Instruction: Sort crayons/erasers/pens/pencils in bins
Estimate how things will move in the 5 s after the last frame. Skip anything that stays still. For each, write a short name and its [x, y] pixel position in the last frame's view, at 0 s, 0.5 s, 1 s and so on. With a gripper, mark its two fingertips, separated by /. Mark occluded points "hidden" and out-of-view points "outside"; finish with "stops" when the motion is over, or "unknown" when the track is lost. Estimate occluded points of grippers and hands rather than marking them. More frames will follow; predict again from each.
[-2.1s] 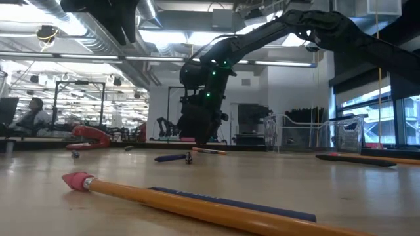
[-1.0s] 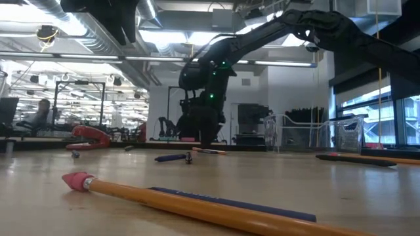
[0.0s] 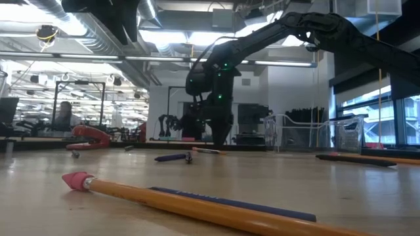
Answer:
shiny grey pen: [188, 158] [188, 158] [188, 158] [188, 158] [188, 158] [188, 158] [188, 158] [188, 158] [188, 158] [192, 158] [200, 158]
robot's left gripper: [126, 44]/[133, 42] [127, 44]/[134, 41] [126, 44]/[134, 41] [122, 41]/[130, 38] [115, 44]/[123, 41] [113, 44]/[121, 42] [94, 34]/[103, 32] [78, 14]/[86, 10] stops
robot's right gripper: [217, 149]/[219, 149] [222, 150]/[224, 149] [204, 134]/[206, 134] [198, 133]/[201, 132] [216, 105]/[218, 108] [212, 83]/[208, 90] [184, 83]/[175, 87] [167, 126]/[157, 128] [174, 155]/[164, 155] [173, 162]/[164, 161] [167, 162]/[166, 162]

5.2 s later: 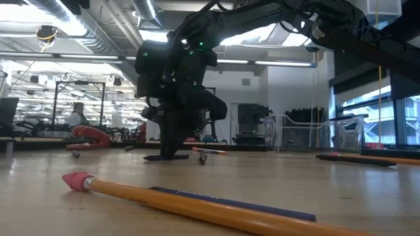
dark blue pen: [167, 157] [165, 157] [164, 157] [164, 151] [170, 126] [186, 94] [207, 73] [228, 52] [262, 30] [333, 16] [390, 9]
robot's left gripper: [77, 13]/[84, 9] [77, 14]/[84, 9] [77, 14]/[84, 9] [78, 14]/[85, 9] [79, 14]/[86, 9] [83, 14]/[89, 10] [93, 15]/[98, 10] [96, 14]/[101, 10] [105, 10]/[109, 5] [134, 3]/outside outside
robot's right gripper: [168, 162]/[166, 162] [164, 160]/[163, 160] [163, 158]/[162, 158] [164, 155]/[163, 155] [171, 131]/[170, 131] [189, 93]/[188, 94] [215, 85]/[214, 86] [228, 60]/[227, 61] [255, 27]/[254, 29] [339, 14]/[338, 16] outside

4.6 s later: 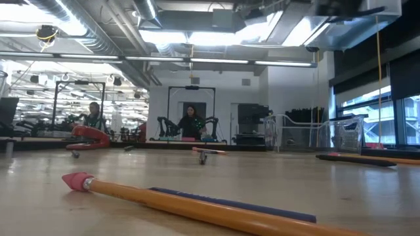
dark blue pen: [354, 14] [399, 7] hidden hidden hidden hidden hidden hidden hidden hidden hidden
robot's right gripper: [356, 15]/[355, 17] outside outside outside outside outside outside outside outside outside outside

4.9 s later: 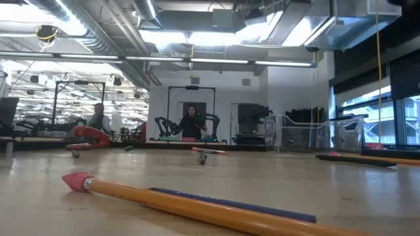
black pen: [356, 161] [356, 161] [356, 161] [356, 161] [356, 161] [356, 161] [356, 161] [356, 161] [359, 160] [362, 160] [366, 161]
robot's left gripper: outside outside outside [156, 10]/[163, 2] [160, 17]/[167, 10] stops
robot's right gripper: outside outside outside outside [312, 13]/[312, 21] [321, 79]/[325, 81] [318, 111]/[321, 112] [319, 133]/[326, 131] [334, 154]/[340, 152] [323, 161]/[329, 160] [324, 164]/[330, 162]

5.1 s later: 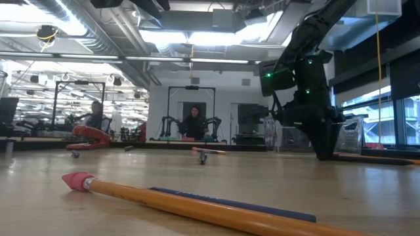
black pen: [366, 161] [364, 161] [356, 152] [341, 125] [318, 101] [302, 100] [293, 109] [295, 123] [295, 129] [295, 149] [295, 149]
robot's right gripper: [324, 164]/[330, 163] [325, 164]/[327, 163] [317, 156]/[319, 155] [308, 128]/[309, 128] [290, 97]/[290, 97] [280, 101]/[280, 100] [278, 107]/[278, 107] [280, 124]/[280, 124] [280, 126]/[280, 126] [281, 117]/[281, 116] [273, 53]/[272, 59]

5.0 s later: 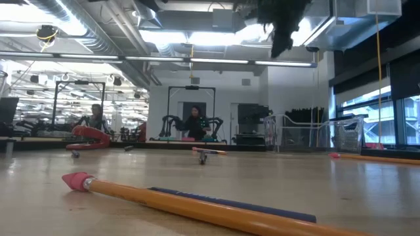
robot's left gripper: [158, 10]/[164, 3] [142, 28]/[149, 21] [133, 38]/[141, 32] [117, 65]/[126, 63] [126, 57]/[135, 53] [128, 50]/[137, 45] [130, 50]/[138, 45] [133, 48]/[142, 43] stops
robot's right gripper: [273, 53]/[272, 59] [307, 27]/[304, 38] [313, 47]/[310, 57] [307, 37]/[302, 48] [345, 45]/[340, 56] [358, 80]/[360, 82] [338, 124]/[344, 124] [336, 149]/[340, 146] [334, 159]/[337, 156] [333, 161]/[335, 159] [329, 157]/[331, 155]

